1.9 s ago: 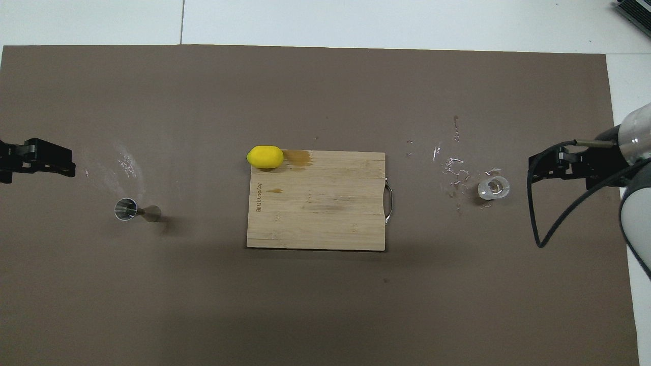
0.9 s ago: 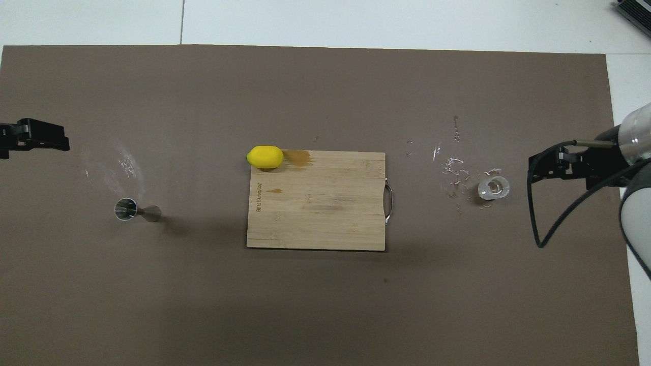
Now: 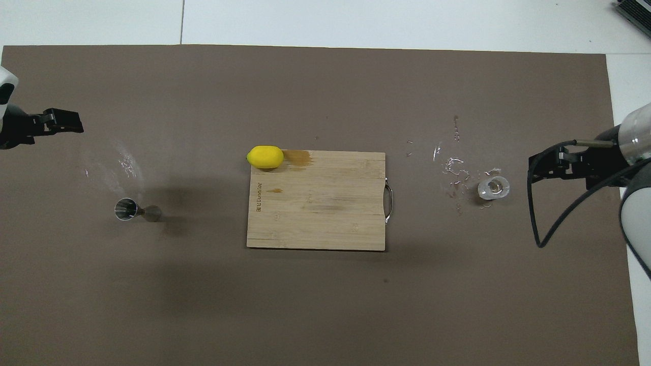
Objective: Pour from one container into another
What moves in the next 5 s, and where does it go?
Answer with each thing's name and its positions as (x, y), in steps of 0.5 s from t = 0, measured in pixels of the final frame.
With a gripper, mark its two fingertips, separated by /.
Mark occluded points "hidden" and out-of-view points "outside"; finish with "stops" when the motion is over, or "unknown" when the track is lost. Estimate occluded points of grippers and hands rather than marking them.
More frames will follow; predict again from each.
robot's left gripper: (75, 129)/(30, 142) (58, 145)/(20, 166) (51, 147)/(18, 171) (51, 148)/(25, 176) (58, 148)/(34, 177) (90, 143)/(65, 172) (113, 163)/(85, 191) (129, 165)/(105, 195) (95, 160)/(86, 199) (77, 167)/(77, 208) (75, 168)/(79, 209)

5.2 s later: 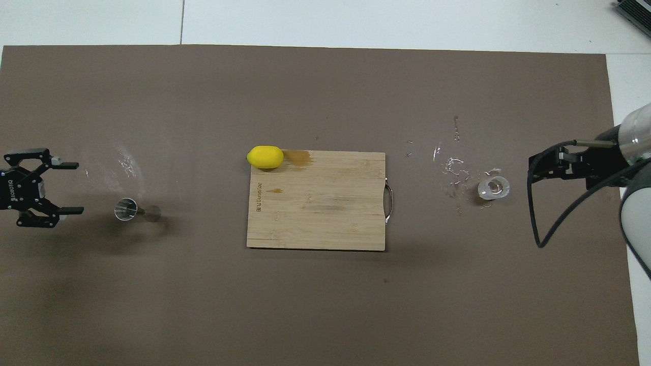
robot's left gripper: (76, 166)/(82, 208) (84, 177)/(91, 217) (86, 189)/(94, 228) (95, 190)/(106, 228) (103, 192)/(115, 230) (115, 190)/(125, 228) (130, 188)/(139, 225) (130, 188)/(137, 226) (131, 184)/(136, 222) stops

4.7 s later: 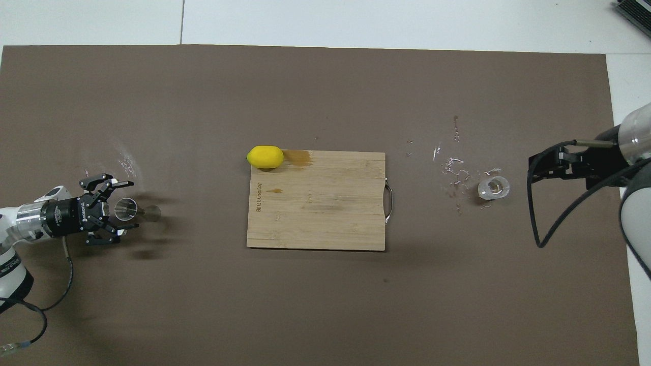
metal jigger: (136, 211) (136, 211) (133, 210) (130, 208) (133, 207) (151, 204) (194, 198) (237, 193) (284, 190) (314, 189) (331, 190)
robot's left gripper: (130, 184)/(135, 223) (135, 189)/(138, 216) (139, 194)/(141, 209) (138, 192)/(139, 205) (146, 193)/(147, 203) (167, 194)/(167, 204) (211, 190)/(212, 200) (262, 183)/(263, 193) (308, 179)/(310, 189) (339, 175)/(341, 185) (352, 175)/(355, 185)

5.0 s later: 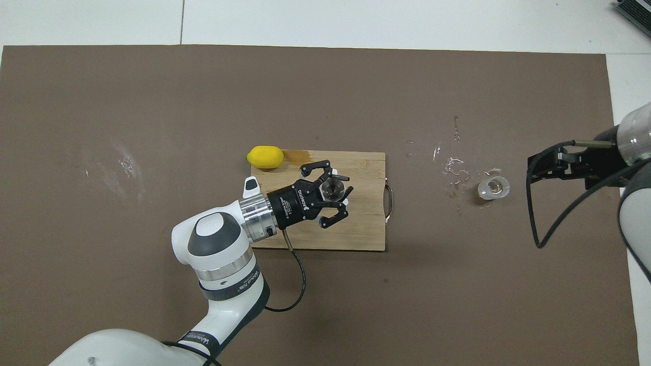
small clear glass cup: (493, 188) (493, 188) (493, 188) (493, 188) (493, 188) (493, 188) (493, 188) (491, 184) (463, 175) (440, 180) (421, 184)
robot's left gripper: (352, 174)/(355, 184) (356, 175)/(360, 184) (358, 178)/(361, 187) (359, 179)/(362, 188) (355, 173)/(363, 195) (347, 167)/(361, 204) (347, 168)/(360, 205) (347, 169)/(360, 206) (345, 173)/(358, 210) (337, 176)/(351, 213) (314, 180)/(327, 218)
robot's right gripper: (586, 183)/(531, 177) (565, 186)/(520, 158) (543, 183)/(530, 138) (535, 193)/(531, 153) (513, 196)/(512, 161) (499, 203)/(499, 170) (491, 201)/(492, 176) (489, 195)/(490, 176) (461, 186)/(460, 166) (435, 195)/(432, 175) (423, 197)/(419, 176)

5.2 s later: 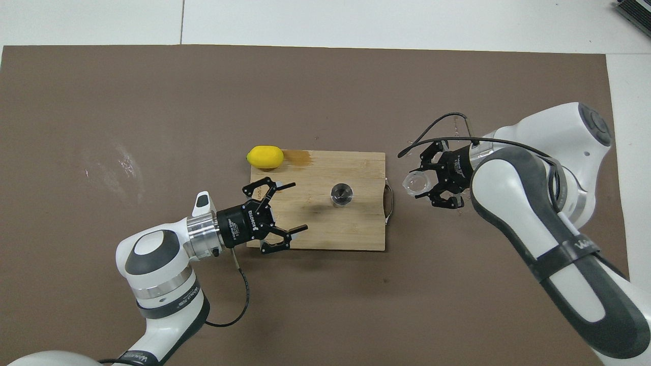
small clear glass cup: (416, 183) (389, 184) (374, 186) (361, 190) (357, 191) (357, 191) (357, 190) (360, 187) (371, 179) (411, 169) (456, 174)
robot's left gripper: (295, 182)/(307, 222) (237, 204)/(242, 245) (165, 237)/(155, 275) (123, 246)/(96, 271) (82, 239)/(43, 247) (98, 202)/(55, 203) (91, 189)/(45, 190) (99, 184)/(53, 192) (99, 184)/(53, 191) (90, 164)/(42, 171) (94, 161)/(48, 168)
robot's right gripper: (418, 195)/(413, 175) (392, 196)/(387, 175) (379, 196)/(374, 175) (371, 197)/(364, 176) (368, 198)/(360, 177) (370, 198)/(362, 177) (369, 198)/(362, 177) (368, 196)/(362, 175) (373, 193)/(368, 171) (415, 180)/(411, 160) (453, 184)/(450, 164)

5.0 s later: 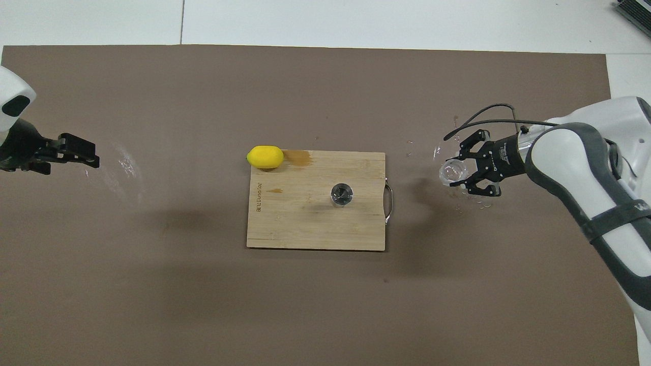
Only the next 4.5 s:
small clear glass cup: (454, 173) (483, 184) (489, 185) stops
robot's left gripper: (94, 161)/(48, 168) (111, 161)/(63, 164) (113, 155)/(61, 159) (118, 153)/(66, 162) (114, 153)/(61, 162) (108, 153)/(55, 163) stops
robot's right gripper: (451, 183)/(447, 163) (483, 193)/(479, 175) (488, 195)/(485, 173) (518, 201)/(512, 166) (535, 204)/(516, 171) (537, 191)/(505, 170) (525, 183)/(482, 172) (546, 174)/(495, 165) (570, 171)/(514, 162) (578, 181)/(521, 177)

